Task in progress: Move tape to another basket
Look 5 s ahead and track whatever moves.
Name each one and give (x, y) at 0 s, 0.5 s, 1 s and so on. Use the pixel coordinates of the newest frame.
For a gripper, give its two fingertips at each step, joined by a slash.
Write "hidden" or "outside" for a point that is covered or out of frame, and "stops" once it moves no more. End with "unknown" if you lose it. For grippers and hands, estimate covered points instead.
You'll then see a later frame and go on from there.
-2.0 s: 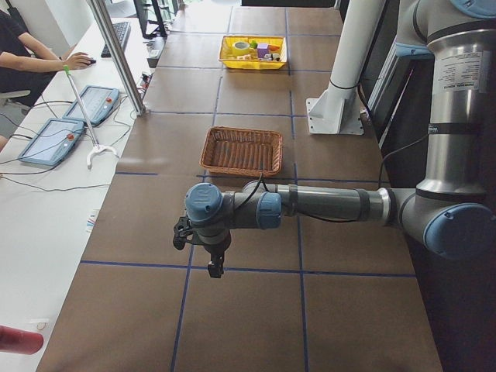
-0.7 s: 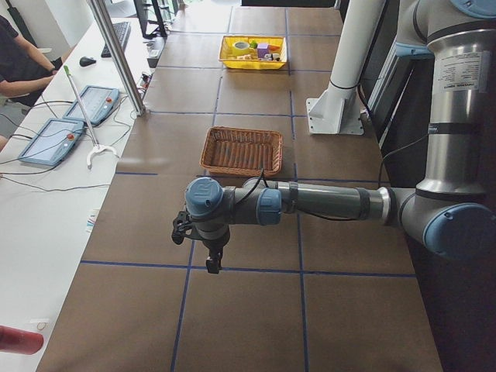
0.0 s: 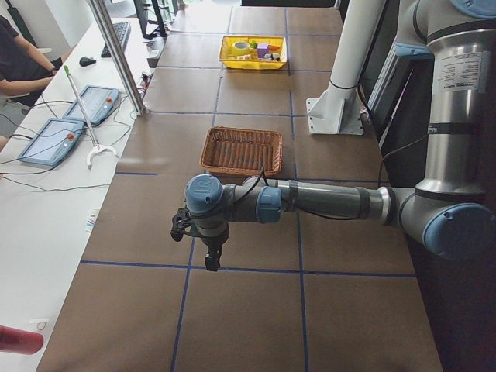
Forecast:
robot's left gripper: (218, 265)/(224, 238) (217, 264)/(223, 237) (216, 263)/(222, 236) (215, 261)/(221, 234) (215, 261)/(221, 234) (215, 262)/(222, 235) (215, 262)/(222, 235) (215, 261)/(222, 234) (216, 255)/(223, 228) stops
robot's right gripper: (245, 0)/outside outside outside (239, 15)/(239, 9) (239, 32)/(239, 26) (239, 41)/(239, 34) (241, 45)/(241, 38) (242, 46)/(242, 40) (243, 49)/(243, 42) stops

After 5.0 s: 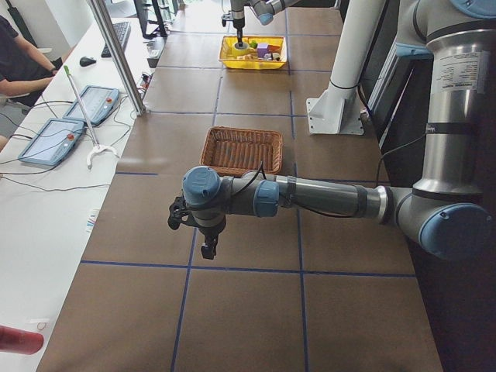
yellow tape roll: (240, 49) (235, 41) (232, 33) (227, 34) (223, 40) (227, 47) (230, 51) (236, 51) (247, 52) (258, 52) (268, 53)
robot's left gripper: (214, 253)/(221, 226) (213, 251)/(220, 225) (212, 246)/(220, 220) (204, 230)/(213, 205) (200, 199)/(204, 175) (206, 169)/(206, 146) (216, 142)/(215, 118) (225, 116)/(222, 93) (234, 92)/(226, 70) (244, 74)/(236, 53) (251, 65)/(242, 44)
robot's right gripper: (242, 48)/(243, 46) (238, 39)/(238, 38) (234, 30)/(234, 29) (227, 30)/(228, 29) (227, 39)/(227, 38) (228, 51)/(230, 52) (234, 56)/(236, 57) (238, 56)/(239, 57) (244, 54)/(245, 56) (259, 58)/(260, 61) (272, 59)/(273, 62)

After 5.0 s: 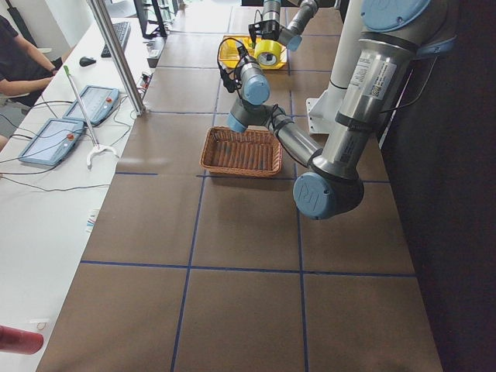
yellow tape roll: (268, 53) (270, 49) (272, 46) (272, 45) (273, 45) (273, 44) (272, 44) (271, 43) (268, 44) (264, 44) (258, 49)
robot's left gripper: (250, 65)/(242, 44) (257, 59)/(249, 38) (263, 55)/(255, 34) (271, 51)/(262, 32) (270, 47)/(262, 29) (270, 45)/(262, 29) (268, 42)/(264, 32) (267, 39)/(265, 35) (267, 40)/(265, 36) (263, 39)/(261, 35) (254, 43)/(251, 39)
robot's right gripper: (271, 59)/(272, 62) (276, 54)/(276, 57) (273, 54)/(274, 58) (273, 54)/(274, 58) (273, 54)/(274, 58) (273, 54)/(274, 57) (273, 53)/(274, 56) (273, 52)/(274, 58) (271, 44)/(274, 61) (271, 45)/(274, 61) (268, 42)/(270, 58)

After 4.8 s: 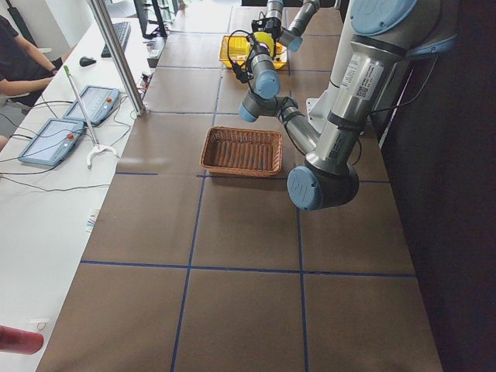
yellow tape roll: (262, 44) (251, 60) (239, 75) (238, 89) (241, 102) (244, 115) (245, 127) (246, 139) (247, 148) (247, 151) (246, 153)
robot's left gripper: (256, 40)/(254, 36) (247, 52)/(244, 48) (237, 66)/(235, 61) (234, 79)/(233, 74) (237, 88)/(236, 83) (245, 109)/(245, 105) (260, 123)/(260, 120) (252, 137)/(253, 134) (247, 145)/(247, 143) (246, 148)/(247, 142) (237, 151)/(240, 138)
robot's right gripper: (270, 44)/(273, 59) (258, 39)/(260, 54) (237, 46)/(239, 55) (226, 53)/(228, 54) (225, 52)/(226, 45) (230, 44)/(228, 33) (233, 28)/(230, 19) (233, 21)/(232, 13) (232, 18)/(231, 10) (231, 17)/(230, 9) (234, 15)/(233, 7)

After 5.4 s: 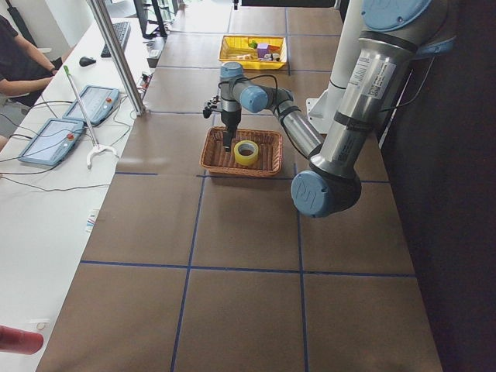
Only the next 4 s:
robot's left gripper: (225, 153)/(232, 140) (214, 184)/(224, 167) (221, 234)/(231, 212) (226, 261)/(233, 235) (228, 273)/(233, 245) stops
robot's right gripper: (237, 9)/(236, 3) (242, 3)/outside (250, 2)/outside stops

